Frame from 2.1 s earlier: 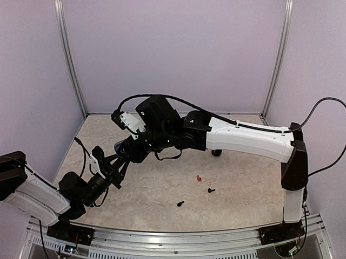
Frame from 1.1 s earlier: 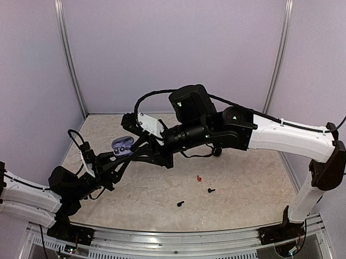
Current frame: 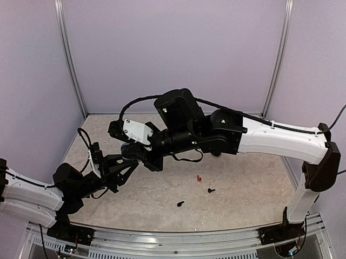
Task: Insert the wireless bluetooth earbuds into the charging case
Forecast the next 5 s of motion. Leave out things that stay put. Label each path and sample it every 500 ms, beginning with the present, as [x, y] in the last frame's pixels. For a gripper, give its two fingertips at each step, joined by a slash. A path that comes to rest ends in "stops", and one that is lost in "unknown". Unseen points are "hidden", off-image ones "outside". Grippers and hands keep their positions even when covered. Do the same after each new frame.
purple charging case: [131, 152] [131, 154] [131, 154] [133, 155] [134, 155] [134, 155] [136, 155] [138, 155] [142, 157] stops
robot's left gripper: [134, 156]/[136, 162] [135, 157]/[137, 162] [135, 158]/[137, 164] [135, 159]/[137, 165] [136, 159]/[137, 166] [135, 159]/[137, 166] [136, 158]/[138, 165] [139, 158]/[141, 165] [143, 160]/[145, 167] stops
robot's right gripper: [124, 156]/[124, 155] [125, 159]/[126, 159] [128, 163]/[128, 162] [133, 150]/[133, 149] [133, 159]/[133, 158] [137, 167]/[137, 166] [134, 158]/[134, 155] [134, 152]/[134, 147] [136, 157]/[136, 153] [137, 159]/[137, 155] [136, 161]/[136, 159]

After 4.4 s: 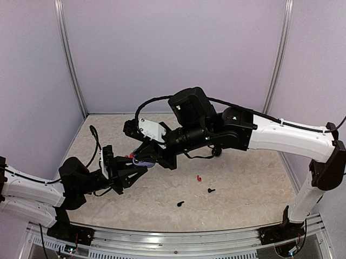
purple charging case: [144, 158] [143, 158] [142, 159] [137, 154] [127, 146] [123, 145] stops
shiny purple earbud: hidden hidden hidden [151, 150] [151, 150] [151, 150] hidden hidden hidden hidden [161, 179]
robot's left gripper: [144, 161]/[146, 168] [143, 162]/[145, 169] [142, 162]/[144, 168] [138, 158]/[140, 165] [128, 150]/[131, 156] [124, 149]/[127, 154] stops
robot's right gripper: [137, 158]/[137, 154] [136, 161]/[136, 158] [135, 164]/[136, 158] [143, 128]/[146, 119] [167, 125]/[172, 121] [153, 141]/[158, 137] [147, 148]/[155, 144] [149, 150]/[156, 145] [150, 153]/[154, 150] [158, 169]/[161, 165] [161, 183]/[165, 175]

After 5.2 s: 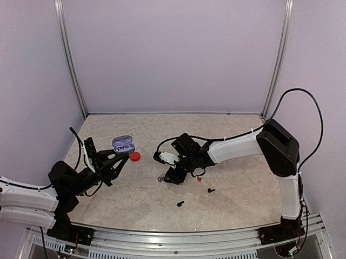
shiny purple earbud: [161, 179] [161, 179] [158, 178] [157, 177] [157, 177] [157, 177] [157, 177] [157, 177] [157, 177] [156, 179] [154, 181]
robot's right gripper: [166, 180]/[170, 172] [163, 174]/[167, 168] [169, 171]/[173, 166] [163, 172]/[167, 166] [155, 170]/[158, 165] [158, 176]/[160, 173] [161, 185]/[162, 181] [155, 167]/[156, 162] [154, 175]/[156, 171] [160, 185]/[160, 180] [155, 190]/[161, 182]

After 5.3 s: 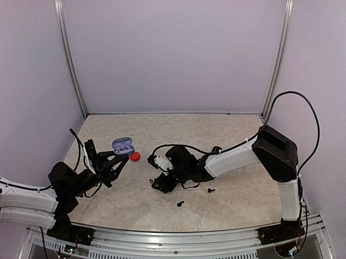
purple charging case: [123, 147] [120, 147] [119, 147] [120, 148] [120, 148] [121, 149] [122, 149] [124, 150] [129, 152] [134, 154] [134, 154]
shiny purple earbud: [153, 181] [153, 181] hidden hidden hidden [152, 182] [155, 177] [156, 166] [151, 155] [144, 150] [145, 152]
robot's left gripper: [124, 151]/[127, 156] [121, 150]/[124, 155] [120, 151]/[123, 156] [120, 151]/[123, 156] [121, 152]/[124, 157] [121, 152]/[124, 157] [122, 152]/[125, 157] [124, 154]/[127, 159] [128, 157]/[131, 162] [133, 158]/[136, 163] [136, 159]/[138, 164]
robot's right gripper: [153, 186]/[161, 178] [148, 185]/[156, 177] [143, 188]/[150, 180] [148, 190]/[154, 180] [149, 187]/[154, 180] [151, 185]/[154, 180] [154, 186]/[158, 181] [158, 168]/[161, 163] [156, 151]/[159, 146] [145, 153]/[147, 148] [145, 158]/[147, 152]

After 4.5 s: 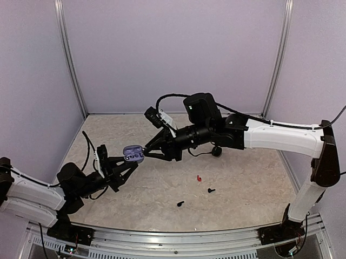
purple charging case: [134, 154] [134, 154] [135, 154] [134, 154] [141, 161] [150, 169] [152, 171] [144, 166] [133, 158] [130, 157] [128, 156]
shiny purple earbud: [144, 150] [145, 152] [145, 153] [147, 147] [153, 153] [157, 171] [169, 191] [181, 204] [182, 201] stops
black earbud: [180, 203] [180, 203] [180, 203] [180, 203] [180, 203] [180, 203] [181, 200] [184, 194] [187, 189] hidden hidden
robot's left gripper: [133, 158]/[136, 163] [136, 159]/[138, 164] [135, 158]/[138, 164] [135, 158]/[137, 163] [139, 163]/[141, 169] [151, 175]/[152, 181] [152, 176]/[152, 181] [146, 168]/[147, 174] [132, 162]/[134, 167] [129, 160]/[131, 165] [128, 160]/[131, 165]
robot's right gripper: [145, 153]/[147, 148] [145, 158]/[147, 152] [145, 158]/[146, 153] [146, 157]/[147, 152] [153, 159]/[153, 153] [160, 177]/[160, 172] [158, 180]/[160, 174] [160, 176]/[163, 165] [179, 187]/[183, 179] [180, 196]/[185, 190] [178, 200]/[183, 195]

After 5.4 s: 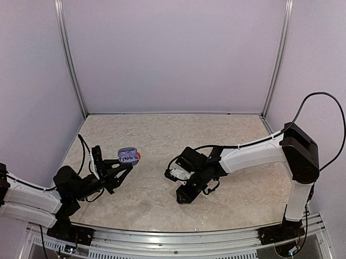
shiny purple earbud: [182, 201] [182, 201] [182, 201] [182, 201] hidden [178, 199] hidden hidden hidden hidden [185, 194]
robot's right gripper: [178, 202]/[183, 197] [179, 201]/[182, 199] [178, 201]/[181, 198] [177, 193]/[182, 188] [178, 205]/[181, 198] [180, 207]/[183, 198] [181, 206]/[184, 195] [182, 206]/[184, 195] [180, 201]/[180, 195] [183, 198]/[183, 197] [186, 186]/[186, 185]

